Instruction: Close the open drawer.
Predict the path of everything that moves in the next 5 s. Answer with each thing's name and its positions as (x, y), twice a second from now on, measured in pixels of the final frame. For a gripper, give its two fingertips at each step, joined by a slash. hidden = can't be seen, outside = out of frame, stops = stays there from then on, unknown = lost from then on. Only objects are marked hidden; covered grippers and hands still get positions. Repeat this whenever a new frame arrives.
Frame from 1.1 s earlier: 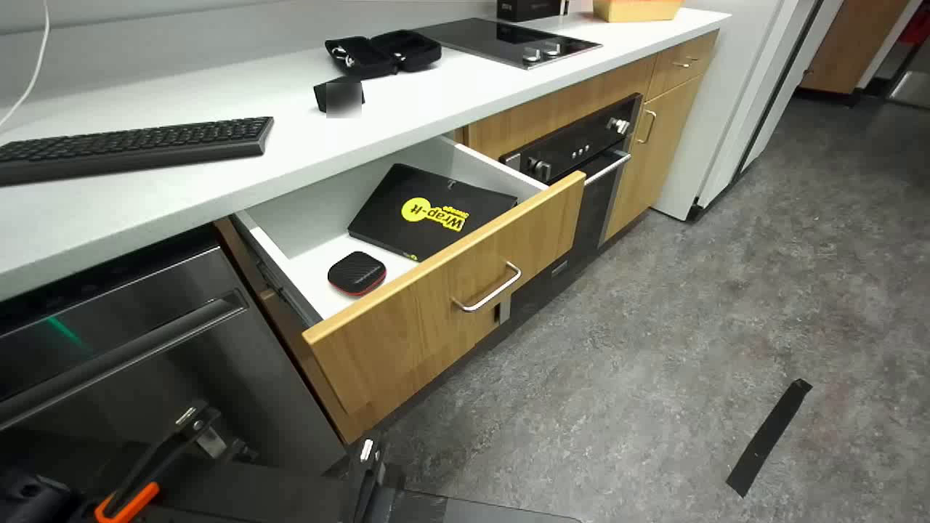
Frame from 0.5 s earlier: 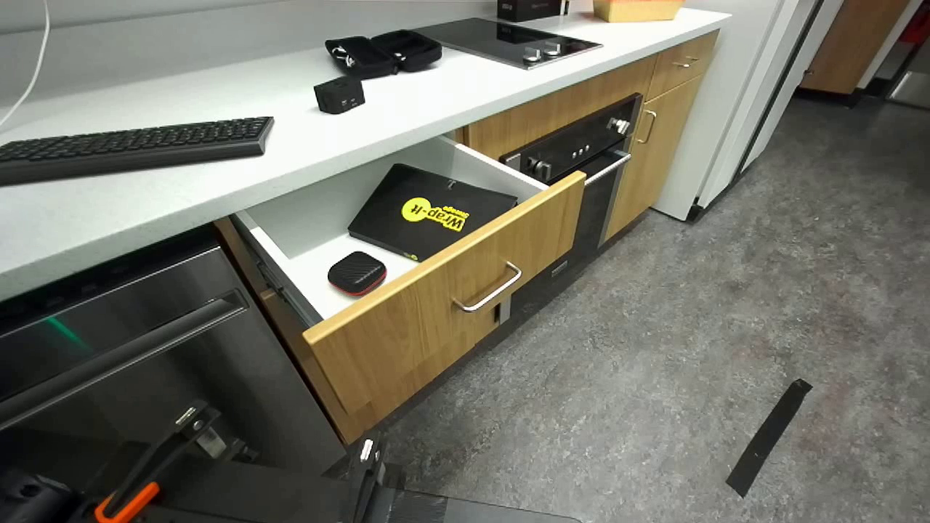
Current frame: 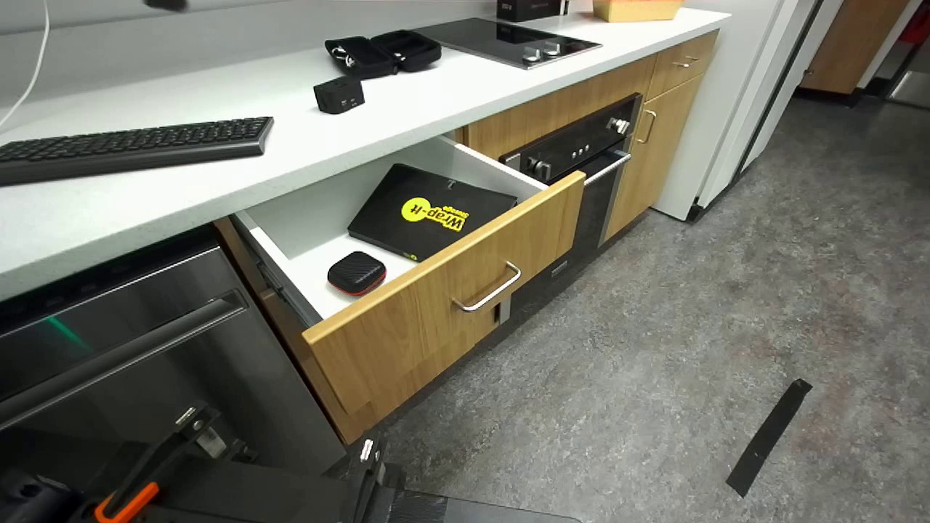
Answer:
wooden drawer with metal handle: (418, 264) (418, 264) (418, 264) (418, 264) (418, 264) (418, 264) (413, 261) (393, 246) (382, 237) (382, 237) (369, 228)
black pouch with yellow Wrap-It logo: (429, 214) (429, 214) (429, 214) (429, 214) (429, 214) (428, 213) (424, 210) (399, 195) (385, 186) (385, 186) hidden
small black case with red trim: (356, 273) (356, 273) (356, 273) (356, 273) (356, 273) (356, 273) (351, 269) (329, 246) (317, 235) (317, 235) hidden
black two-finger robot gripper: outside (352, 135)/(479, 137) (392, 139)/(500, 139) (530, 224)/(616, 244) (577, 272)/(640, 305) (578, 267)/(627, 296) (553, 258)/(596, 278) (504, 235)/(549, 250) (480, 230)/(523, 244) (481, 247)/(523, 260) (455, 236)/(496, 248)

